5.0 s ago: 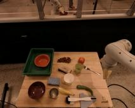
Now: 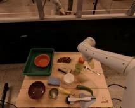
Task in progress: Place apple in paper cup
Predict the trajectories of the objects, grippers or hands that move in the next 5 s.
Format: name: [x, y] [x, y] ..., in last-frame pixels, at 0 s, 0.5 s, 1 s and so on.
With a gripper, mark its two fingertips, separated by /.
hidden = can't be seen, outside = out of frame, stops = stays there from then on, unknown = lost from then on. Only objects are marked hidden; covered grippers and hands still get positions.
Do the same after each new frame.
robot's right gripper: [92, 69]/[83, 59] [92, 67]/[83, 58] [91, 67]/[82, 58] [90, 65]/[83, 59] [91, 65]/[81, 58] [91, 65]/[81, 58] [88, 65]/[78, 58] [87, 66]/[77, 59] [87, 67]/[77, 59] [86, 65]/[79, 60] [84, 63]/[83, 63]

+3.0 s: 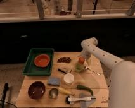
red apple: [81, 60] [81, 60] [81, 61] [82, 62] [83, 62] [85, 60] [84, 61] [84, 61] [83, 62] [82, 63] [81, 63]
robot's right gripper: [88, 65]/[78, 58] [87, 66]/[77, 59] [87, 67]/[77, 59] [86, 65]/[79, 60] [84, 63]/[83, 63] [83, 61]/[83, 61] [84, 59]/[83, 59] [83, 58]/[82, 57] [82, 58]/[81, 57] [82, 57]/[81, 57] [81, 59]/[80, 58]

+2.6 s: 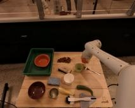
red apple: [85, 60] [84, 61] [83, 61] [83, 62] [82, 63] [81, 63] [80, 64] [80, 65] [79, 65] [78, 66] [78, 67]
robot's right gripper: [84, 61]/[83, 60] [84, 59]/[83, 59] [83, 58]/[82, 57] [82, 58]/[81, 58] [81, 58]/[81, 57] [81, 59]/[80, 59] [79, 61]/[78, 61] [77, 63]/[77, 63] [77, 66]/[76, 65] [76, 68]/[75, 68] [76, 70]/[75, 69]

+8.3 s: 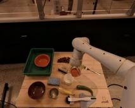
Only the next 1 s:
red apple: [75, 72] [73, 73] [72, 73]
robot's right gripper: [73, 74]/[72, 74] [71, 75]/[70, 75] [71, 76]/[67, 75]

